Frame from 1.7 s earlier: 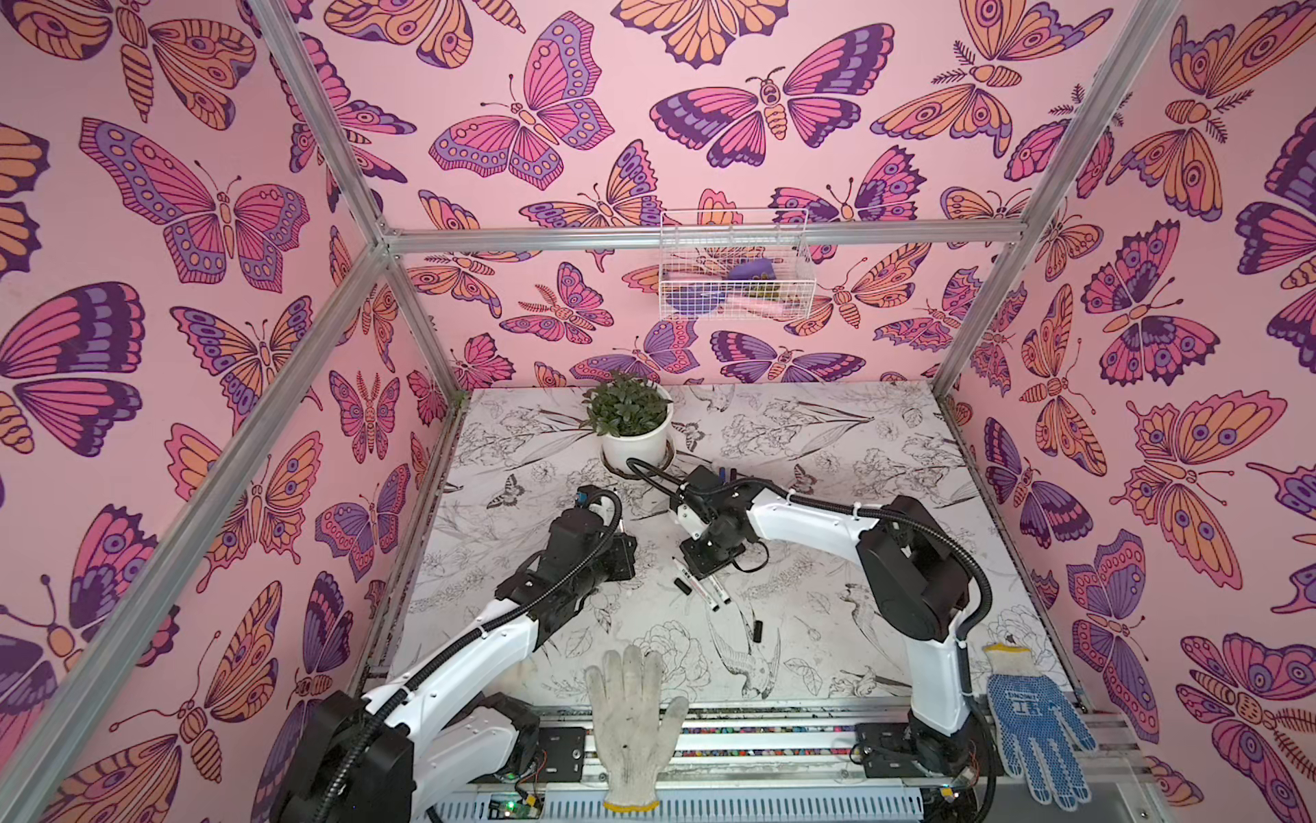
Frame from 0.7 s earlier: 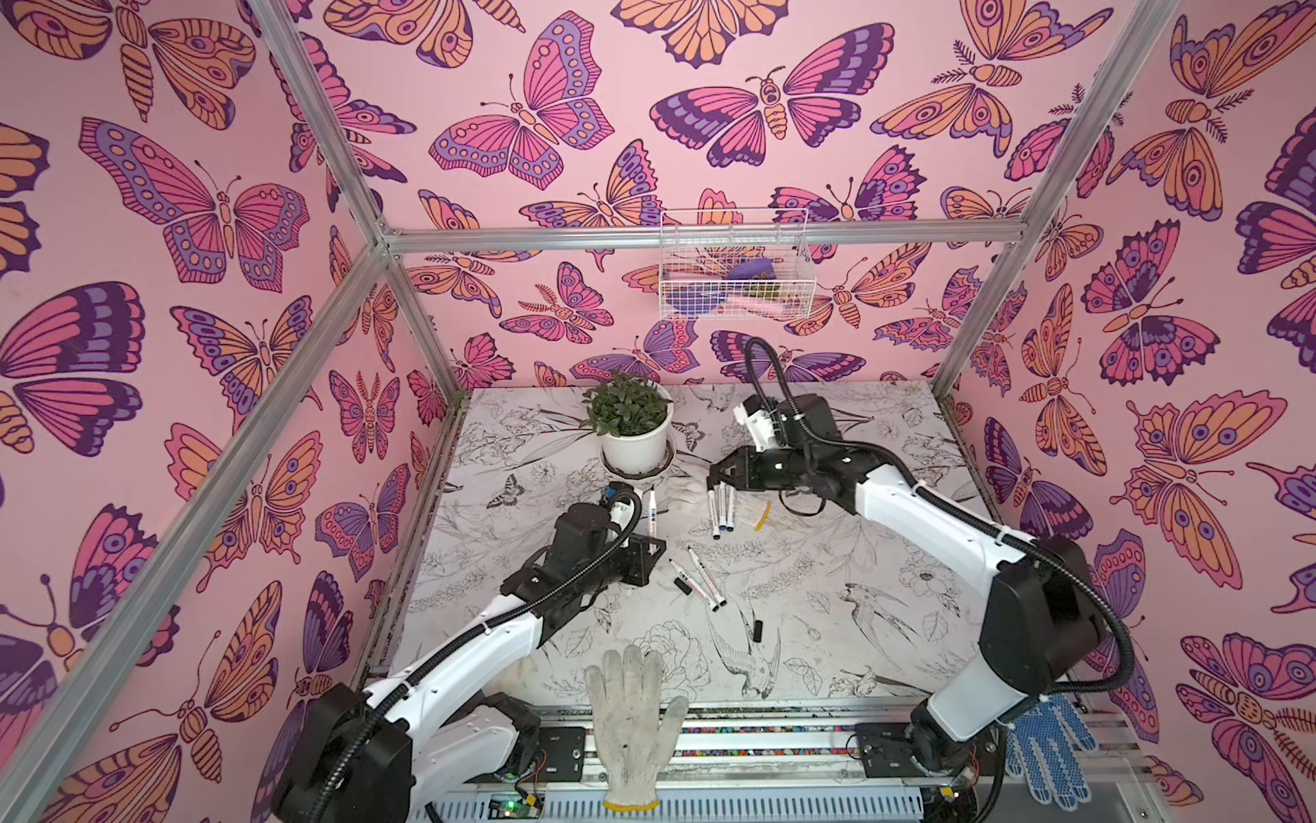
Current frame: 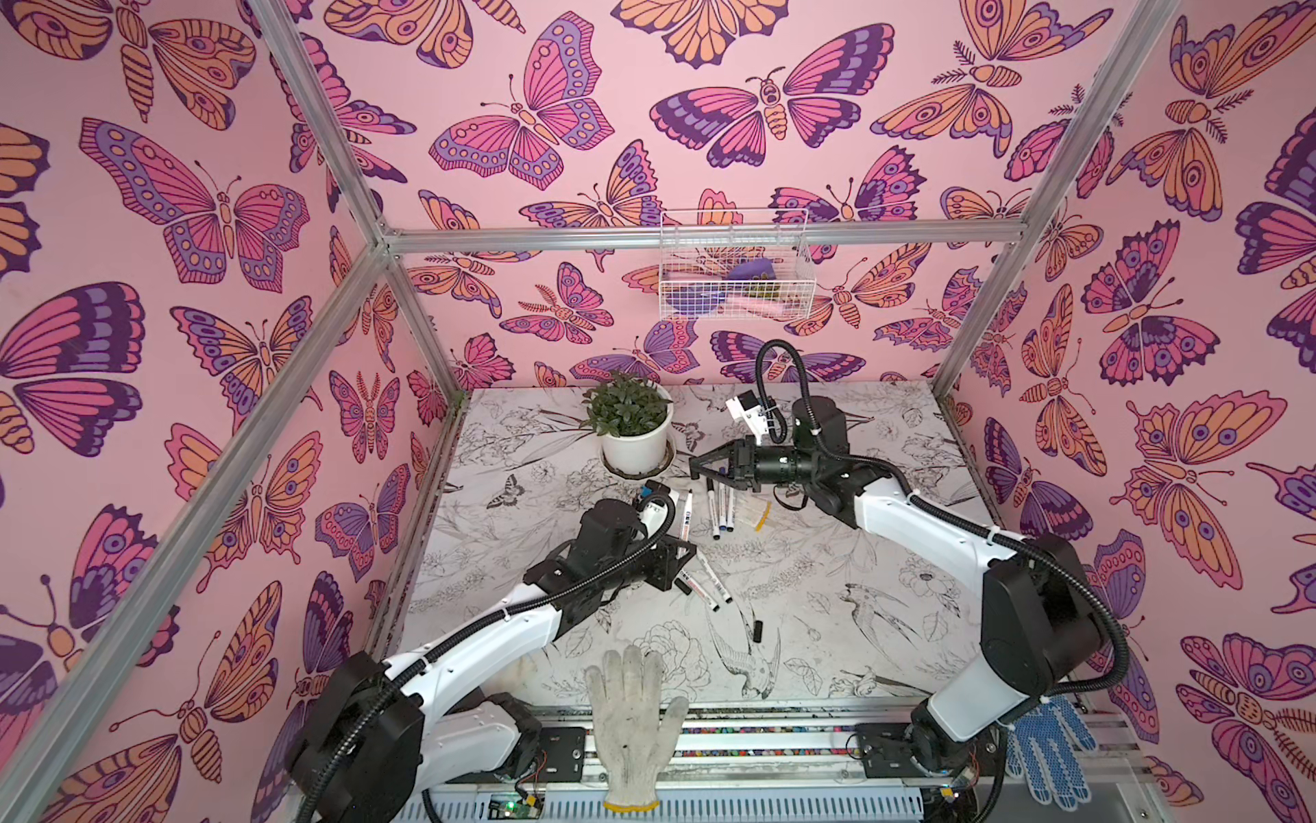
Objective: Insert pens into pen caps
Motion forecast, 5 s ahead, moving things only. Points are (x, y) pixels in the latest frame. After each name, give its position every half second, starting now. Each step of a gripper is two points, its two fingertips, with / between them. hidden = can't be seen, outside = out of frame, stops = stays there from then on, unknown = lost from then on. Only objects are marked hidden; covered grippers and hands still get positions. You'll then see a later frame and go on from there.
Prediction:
white marker pen: (685, 527) (687, 526) (689, 524) (692, 521) (697, 523) (698, 523) (699, 523) (699, 525) (703, 521) (712, 508) (713, 508)
black pen cap: (693, 469) (695, 474) (702, 481) (719, 492) (716, 475) (708, 474) (703, 475) (704, 482) (707, 483) (711, 471) (711, 471)
robot's left gripper: (689, 547)/(695, 549) (692, 543)/(697, 545) (694, 544)/(699, 547) (700, 539)/(705, 542) (704, 543)/(709, 546) (705, 544)/(710, 547) (705, 544)/(710, 546) (704, 543)/(709, 546) (704, 544)/(710, 547) (719, 524)/(725, 526) (721, 522)/(726, 524)
robot's right gripper: (691, 464)/(692, 466) (691, 481)/(692, 482) (702, 475)/(703, 475) (718, 494)/(720, 491) (714, 470)/(717, 467) (701, 472)/(703, 469) (701, 470)/(704, 468) (703, 479)/(706, 476) (704, 487)/(706, 486) (708, 469)/(711, 468) (708, 470)/(710, 469)

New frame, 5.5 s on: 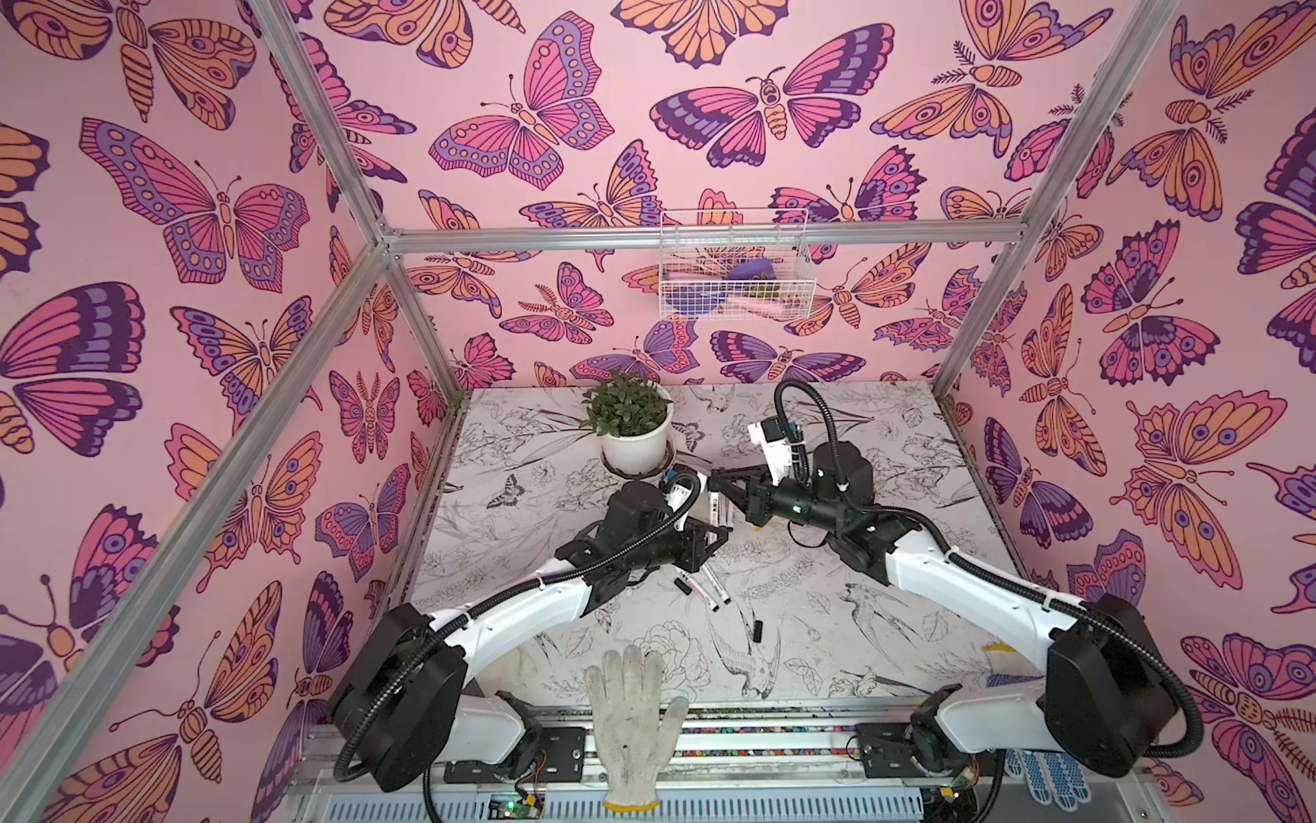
white marker pen: (716, 518) (709, 499) (703, 480) (697, 461) (711, 497) (717, 506) (722, 502) (748, 492) (744, 508) stops
black pen cap: (714, 481) (703, 459) (693, 436) (683, 414) (705, 456) (716, 467) (726, 461) (748, 457) (742, 473) stops
robot's left gripper: (719, 530)/(724, 532) (717, 536)/(722, 538) (710, 536)/(715, 538) (710, 457)/(716, 459) (719, 507)/(724, 510) (732, 522)/(737, 524) (719, 520)/(737, 529) (648, 537)/(680, 544) (634, 567)/(669, 572) (620, 564)/(654, 563) (618, 553)/(651, 550)
robot's right gripper: (713, 483)/(716, 481) (705, 493)/(708, 490) (701, 495)/(704, 492) (713, 576)/(714, 576) (724, 519)/(737, 512) (709, 489)/(718, 484) (709, 477)/(712, 476) (738, 463)/(744, 463) (732, 481)/(753, 483) (690, 547)/(711, 537) (711, 570)/(714, 568)

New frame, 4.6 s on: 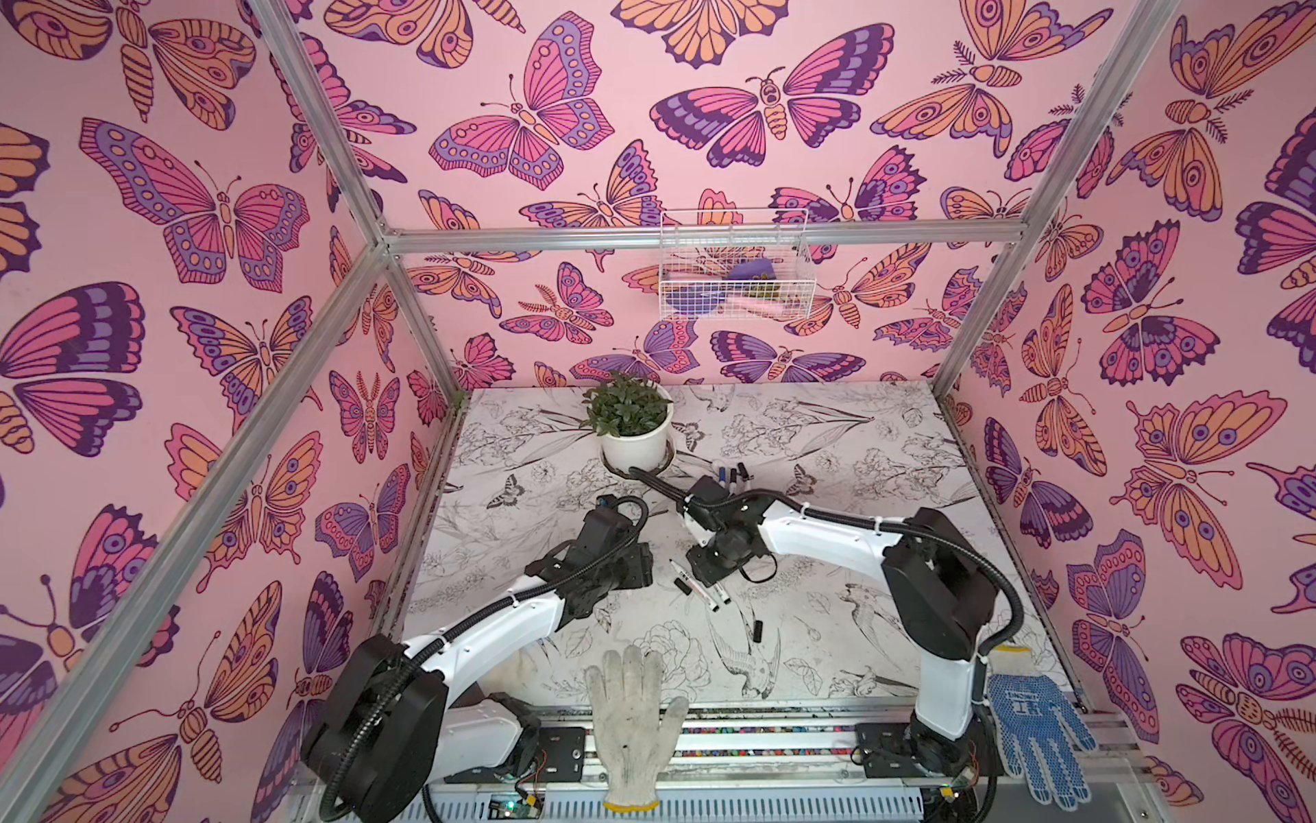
white marker pen: (709, 574) (708, 560) (700, 516) (694, 486) (692, 485) (677, 501) (664, 510) (662, 506) (658, 504) (665, 510) (696, 525)
black pen cap: (757, 630) (757, 630) (757, 630) (757, 630) (757, 630) (757, 630) (757, 630) (757, 630) (757, 626) (760, 577) (729, 475)
robot's left gripper: (617, 561)/(651, 559) (623, 552)/(656, 550) (664, 533)/(692, 539) (697, 513)/(713, 518) (709, 503)/(716, 505) (701, 519)/(706, 520) (676, 526)/(681, 527) (674, 522)/(680, 523) (672, 521)/(677, 522) (676, 525)/(681, 526) (709, 549)/(713, 551)
robot's right gripper: (695, 574)/(714, 562) (708, 567)/(711, 565) (701, 494)/(704, 493) (690, 487)/(693, 486) (690, 483)/(693, 482) (700, 490)/(714, 486) (748, 596)/(770, 589) (752, 635)/(772, 629) (753, 638)/(766, 632) (756, 589)/(761, 587) (726, 467)/(730, 467)

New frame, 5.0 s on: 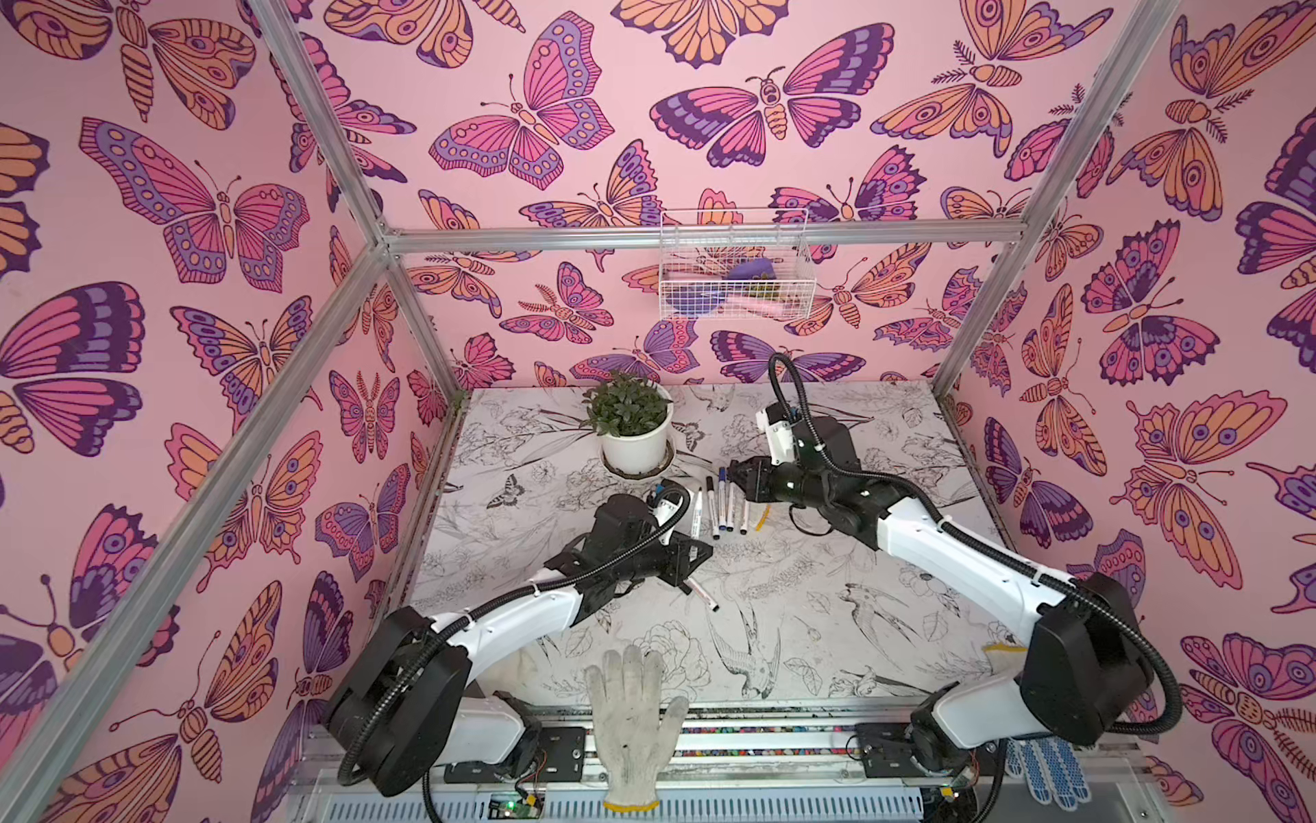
white marker pen: (695, 525) (707, 527) (707, 527) (707, 527) (707, 527) (707, 529) (707, 531) (707, 532) (713, 523) (722, 510) (719, 514)
robot's left gripper: (707, 549)/(712, 551) (718, 554)/(722, 557) (718, 554)/(722, 557) (717, 556)/(721, 559) (717, 557)/(721, 559) (715, 563)/(720, 566) (717, 559)/(721, 561) (717, 558)/(721, 561) (723, 546)/(727, 549) (733, 528)/(738, 530) (726, 536)/(731, 538)
robot's right gripper: (728, 470)/(733, 470) (715, 466)/(718, 466) (718, 482)/(721, 482) (717, 483)/(720, 483) (716, 486)/(719, 486) (715, 494)/(718, 493) (711, 486)/(714, 485) (713, 494)/(716, 494) (715, 491)/(718, 490) stops

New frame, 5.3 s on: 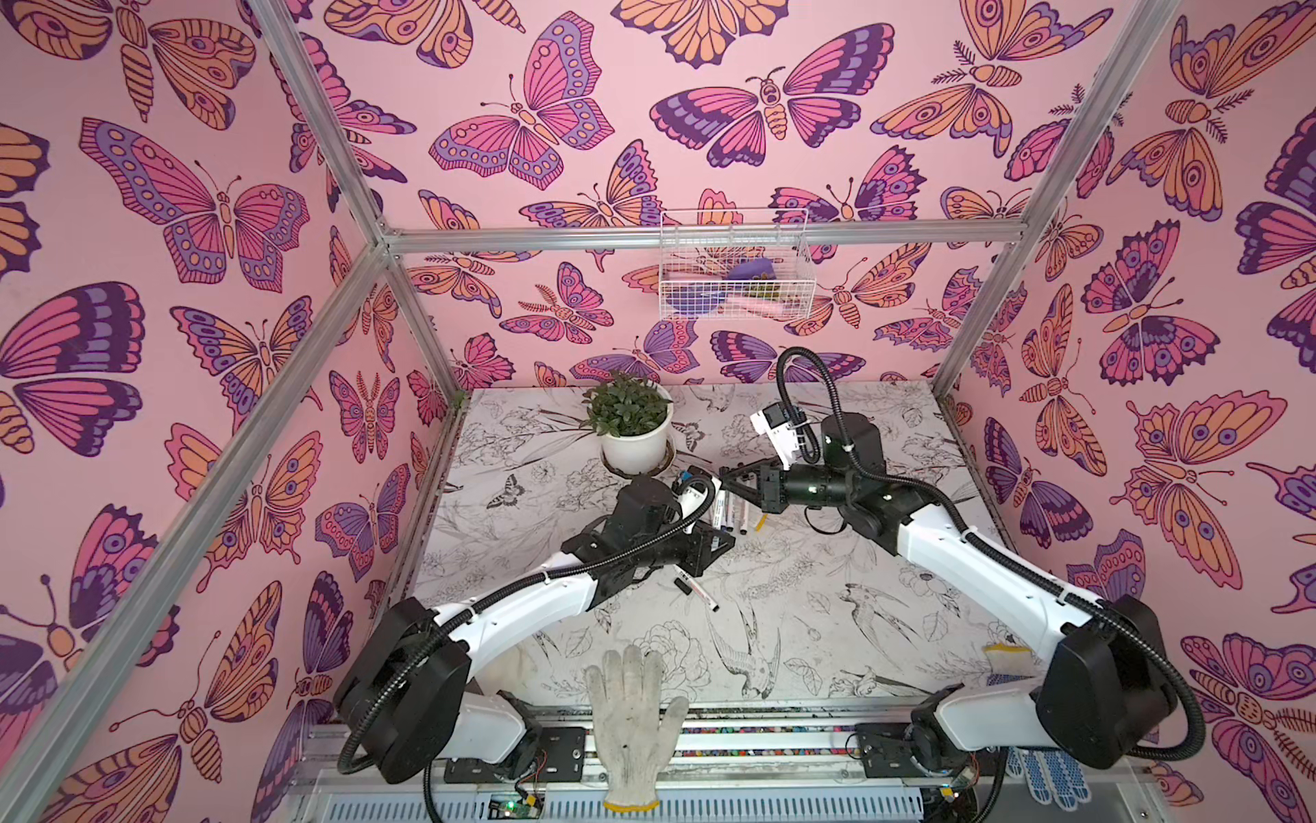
white marker pen: (718, 516) (708, 496) (699, 474) (694, 463) (708, 492) (726, 521) (724, 524) (728, 522) (726, 518) (704, 518) (705, 523)
black pen cap: (724, 477) (710, 455) (695, 431) (687, 418) (707, 449) (734, 481) (734, 483) (735, 484) (729, 484) (699, 485) (701, 490)
robot's left gripper: (727, 536)/(732, 539) (738, 534)/(742, 536) (732, 542)/(736, 544) (712, 454)/(717, 456) (722, 502)/(727, 504) (739, 546)/(744, 549) (736, 549)/(740, 553) (736, 553)/(741, 557) (739, 544)/(743, 547) (713, 519)/(718, 520) (699, 519)/(725, 520)
robot's right gripper: (719, 484)/(722, 483) (724, 484)/(726, 482) (721, 495)/(723, 493) (726, 595)/(727, 595) (738, 526)/(743, 524) (735, 475)/(741, 474) (730, 475)/(732, 475) (734, 483)/(736, 483) (779, 434)/(803, 440) (778, 446)/(802, 454) (776, 453)/(799, 459)

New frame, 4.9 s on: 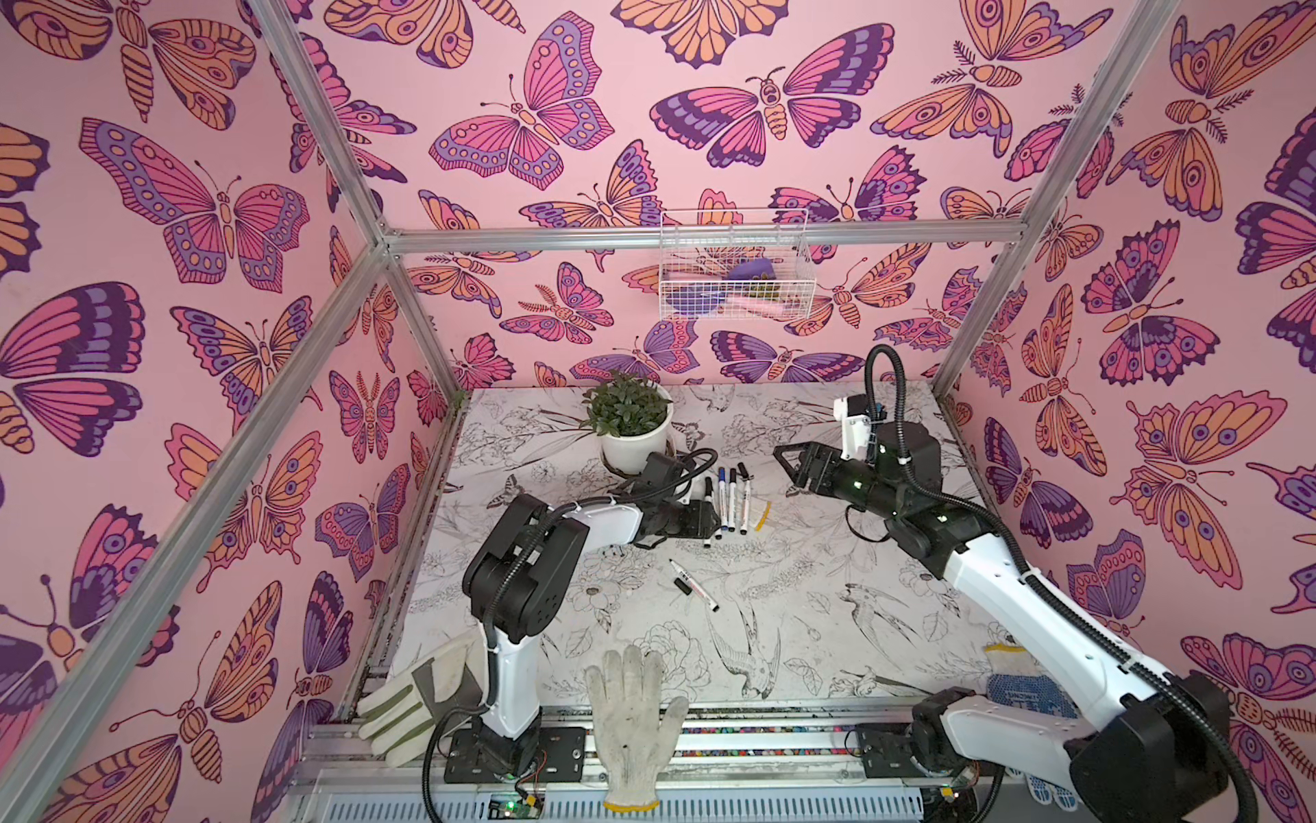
white marker pen: (695, 584) (695, 584) (695, 584) (699, 572) (705, 542) (702, 487) (695, 484) (674, 493) (591, 522) (591, 530) (600, 533)
robot's left gripper: (699, 525)/(722, 525) (674, 523)/(703, 525) (597, 561)/(629, 549) (589, 549)/(620, 536) (620, 543)/(649, 536) (668, 499)/(690, 502) (703, 477)/(714, 478) (690, 486)/(694, 486) (594, 518)/(599, 516) (594, 521)/(599, 519) (622, 531)/(626, 531)
robot's right gripper: (777, 449)/(800, 456) (757, 481)/(781, 482) (687, 607)/(704, 591) (703, 598)/(710, 591) (712, 546)/(715, 544) (699, 505)/(702, 504) (699, 505)/(701, 503) (697, 517)/(707, 510) (676, 595)/(688, 580) (676, 591)/(686, 578) (699, 547)/(702, 545)

